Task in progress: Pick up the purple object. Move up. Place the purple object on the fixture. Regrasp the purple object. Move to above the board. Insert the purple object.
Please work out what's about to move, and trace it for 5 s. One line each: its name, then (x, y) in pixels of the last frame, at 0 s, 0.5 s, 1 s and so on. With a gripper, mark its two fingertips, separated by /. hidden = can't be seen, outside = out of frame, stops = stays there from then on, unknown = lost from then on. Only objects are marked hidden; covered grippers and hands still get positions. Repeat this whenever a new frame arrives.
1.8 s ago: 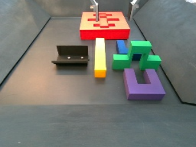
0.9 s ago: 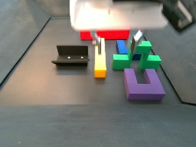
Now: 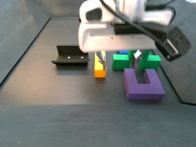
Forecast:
purple U-shaped block: (144, 84) (144, 84) (144, 84) (144, 84) (144, 84) (144, 84) (144, 84) (145, 83) (147, 81) (149, 80) (153, 71)
gripper: (104, 67)/(131, 66) (110, 73)/(136, 71) (111, 73)/(137, 72) (112, 73)/(137, 71) (114, 74)/(139, 73) (114, 74)/(139, 73) (119, 76)/(134, 75) (122, 75)/(133, 74) (124, 73)/(135, 73) (124, 71)/(135, 71) (127, 61)/(139, 60)

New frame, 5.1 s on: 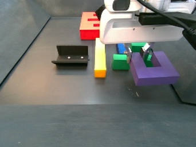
purple U-shaped block: (154, 68) (139, 57) (123, 47) (108, 40) (95, 41) (86, 41) (78, 40) (71, 40) (70, 45) (69, 46) (69, 47)
gripper: (127, 60)/(139, 60) (116, 46)/(129, 46) (101, 29)/(116, 30) (89, 27)/(102, 29) (79, 28)/(91, 30) (71, 31)/(81, 32) (65, 29)/(75, 30) (57, 29)/(68, 31) (56, 34)/(66, 34) (54, 36)/(64, 37) (55, 37)/(65, 38)

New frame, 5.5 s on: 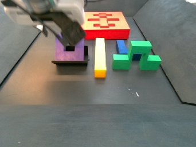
purple U-shaped block: (70, 48) (70, 48) (70, 48) (70, 48) (70, 48) (70, 48) (70, 48) (69, 48) (69, 46) (69, 46) (68, 43)
gripper: (45, 34)/(68, 34) (45, 34)/(67, 33) (45, 34)/(68, 33) (46, 35)/(69, 35) (45, 34)/(68, 34) (46, 34)/(69, 35) (48, 40)/(70, 41) (48, 42)/(70, 42) (55, 41)/(65, 41) stops

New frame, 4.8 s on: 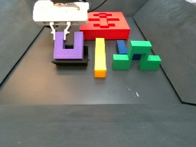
purple U-shaped block: (69, 46) (66, 33) hidden hidden hidden hidden hidden hidden hidden (101, 1) (103, 4)
gripper: (55, 40)/(65, 40) (53, 34)/(63, 34) outside outside outside outside outside outside outside outside outside

